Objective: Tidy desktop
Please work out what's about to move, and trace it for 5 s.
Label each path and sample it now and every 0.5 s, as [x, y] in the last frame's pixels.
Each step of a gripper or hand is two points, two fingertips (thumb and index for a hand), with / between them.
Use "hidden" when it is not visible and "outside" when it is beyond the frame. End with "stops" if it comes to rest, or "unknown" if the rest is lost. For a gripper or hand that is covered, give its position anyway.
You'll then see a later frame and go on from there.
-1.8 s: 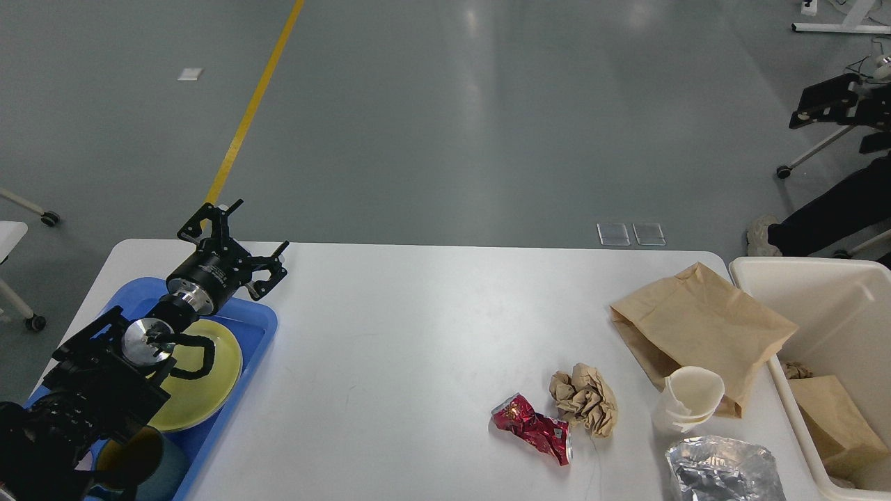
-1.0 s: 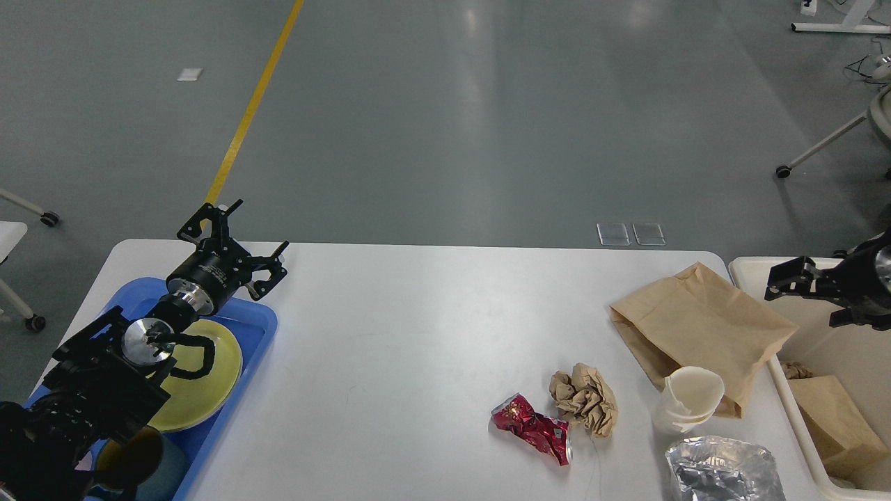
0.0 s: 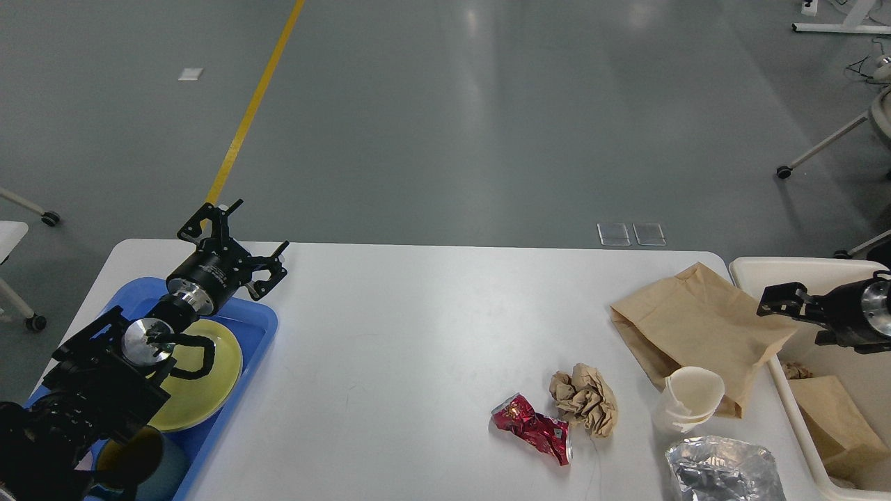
flat brown paper bag: [703, 334] [703, 334] [703, 334] [703, 334] [700, 334] [693, 336] [668, 290] [705, 202] [829, 196] [835, 259] [841, 322]
robot's right gripper: [759, 310]/[813, 336] [750, 307]/[801, 333] [752, 300]/[803, 326] [745, 322]/[794, 350] [750, 343]/[751, 344] [744, 352]/[744, 352] [713, 292]/[713, 292] [763, 189]/[763, 189] outside outside outside

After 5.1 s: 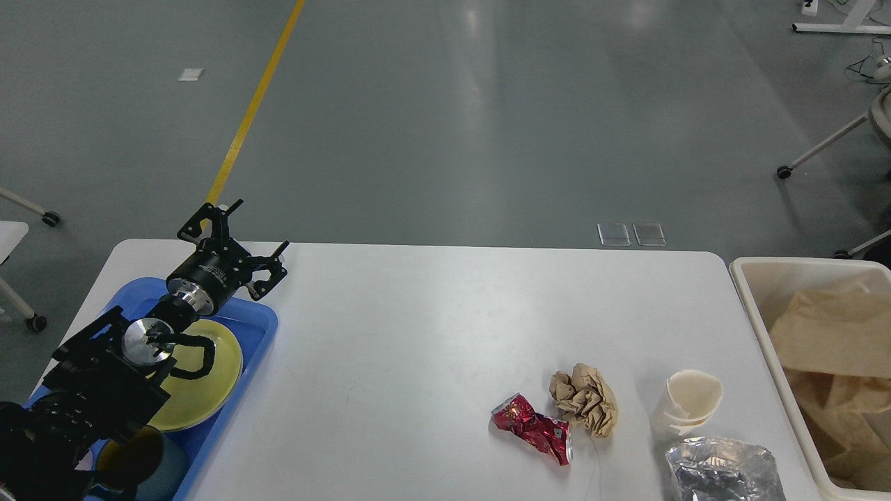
flat brown paper bag: [842, 334] [815, 378] stops
white paper cup: [688, 404] [688, 404] [688, 404] [688, 404] [688, 404] [688, 404] [688, 404] [688, 404] [687, 405] [692, 403] [667, 277]
crinkled silver foil container: [724, 476] [724, 476] [724, 476] [724, 476] [724, 476] [724, 476] [724, 476] [724, 476] [726, 478] [744, 493] [746, 494]
robot's right gripper: outside outside [862, 190]/outside [708, 224]/[771, 241] [640, 317]/[701, 324] [674, 366]/[736, 380] [691, 392]/[753, 410] [675, 395]/[731, 416] [702, 404]/[715, 409] [712, 422]/[712, 422] [681, 288]/[681, 288]

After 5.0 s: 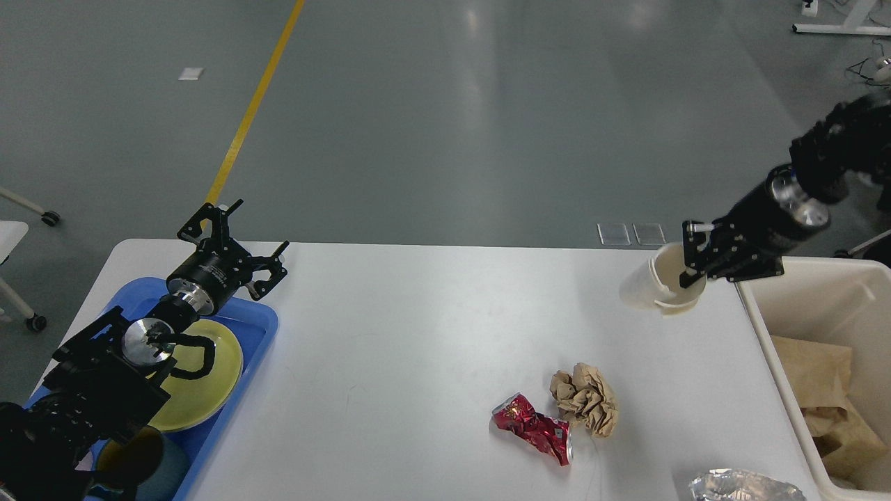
white paper cup: [665, 280] [757, 168] [872, 185] [877, 231] hidden hidden hidden hidden hidden hidden hidden
robot's right gripper: [681, 292]/[681, 292] [790, 159]/[790, 159] outside [888, 245]/outside [870, 253]/outside [850, 256]/outside [824, 207]/[882, 238] [778, 164]/[839, 193] [735, 139]/[797, 162] [687, 151]/[750, 170] [579, 227]/[640, 229]

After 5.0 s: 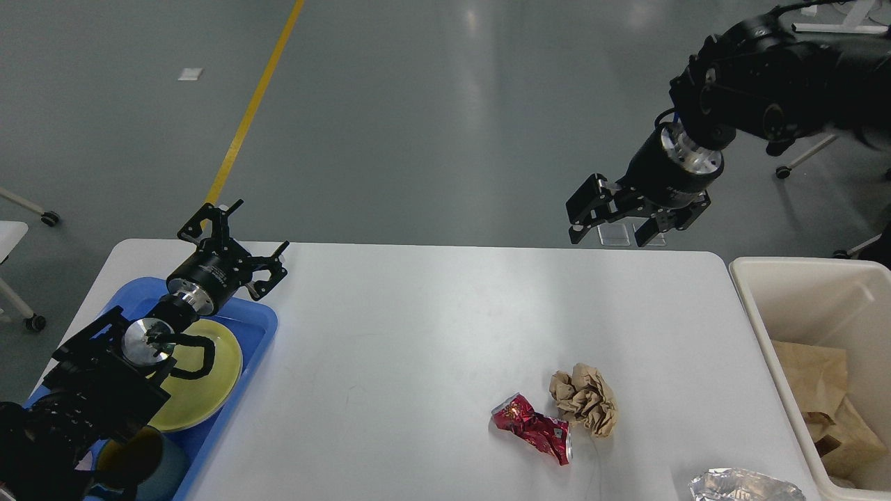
crumpled brown paper ball: [585, 399] [585, 399] [585, 399] [585, 399] [585, 400] [589, 400] [586, 393] [599, 341] [643, 242] [721, 160] [832, 139]
robot's right gripper: [578, 230]/[638, 232] [541, 306]/[595, 312] [547, 345]/[599, 352] [561, 367]/[611, 376] [569, 377]/[605, 384] [594, 383]/[594, 383] [593, 378]/[593, 378] [607, 312]/[607, 312] [646, 215]/[646, 215] [715, 140]/[715, 140] [854, 107]/[854, 107]

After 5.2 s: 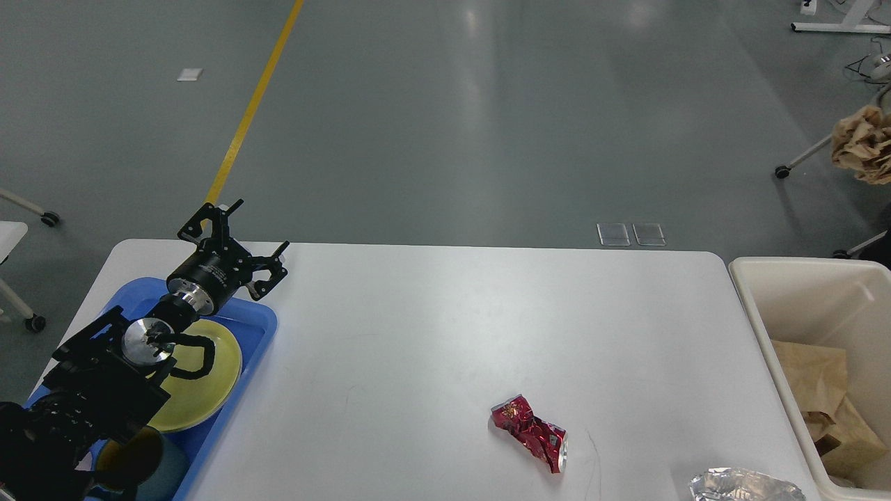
crumpled brown paper ball: [870, 145] [856, 213] [842, 277] hidden hidden hidden hidden hidden hidden hidden hidden
robot's right gripper: outside [890, 207]/[890, 207] [872, 260]/[873, 260] [857, 249]/outside [854, 227]/outside [855, 143]/outside [660, 5]/[723, 15] [455, 99]/[509, 56] [507, 278]/[539, 224] [484, 375]/[514, 324] [490, 398]/[524, 355]

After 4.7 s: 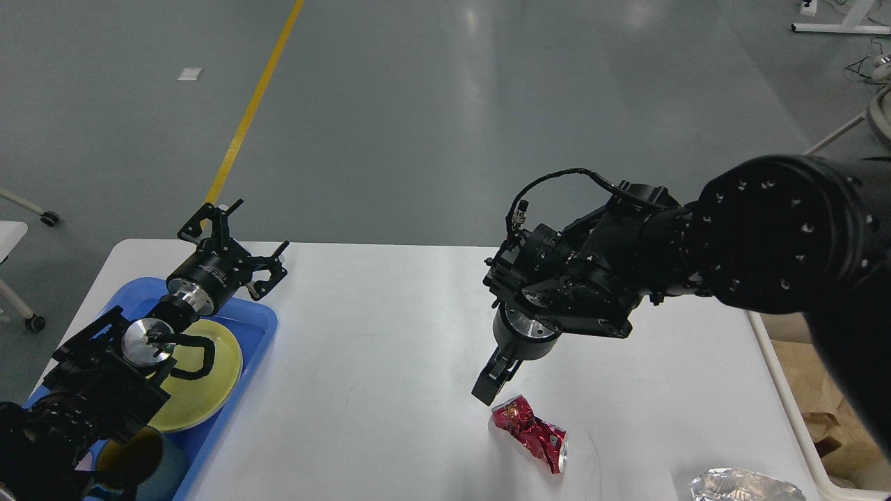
crumpled red wrapper: [532, 431] [532, 431] [532, 431] [537, 427] [544, 421] [548, 420] [545, 417] [620, 349] [745, 261] [871, 173] [890, 274]
human hand on the left: outside outside outside outside outside outside outside outside outside [599, 1]/[589, 3] [528, 6]/[520, 11]
human hand on the right: outside outside outside outside [878, 107]/[883, 116] [813, 100]/[820, 109] [751, 82]/[756, 92] [723, 62]/[726, 74] [703, 46]/[702, 59] [682, 29]/[677, 44] [584, 62]/[583, 78]
robot's right gripper: [485, 391]/[517, 343] [493, 404]/[528, 362] [502, 427]/[536, 386] [510, 429]/[542, 392] [530, 414]/[543, 399] [543, 409]/[543, 409] [539, 406]/[539, 406] [557, 295]/[557, 295] [673, 156]/[673, 156] outside outside

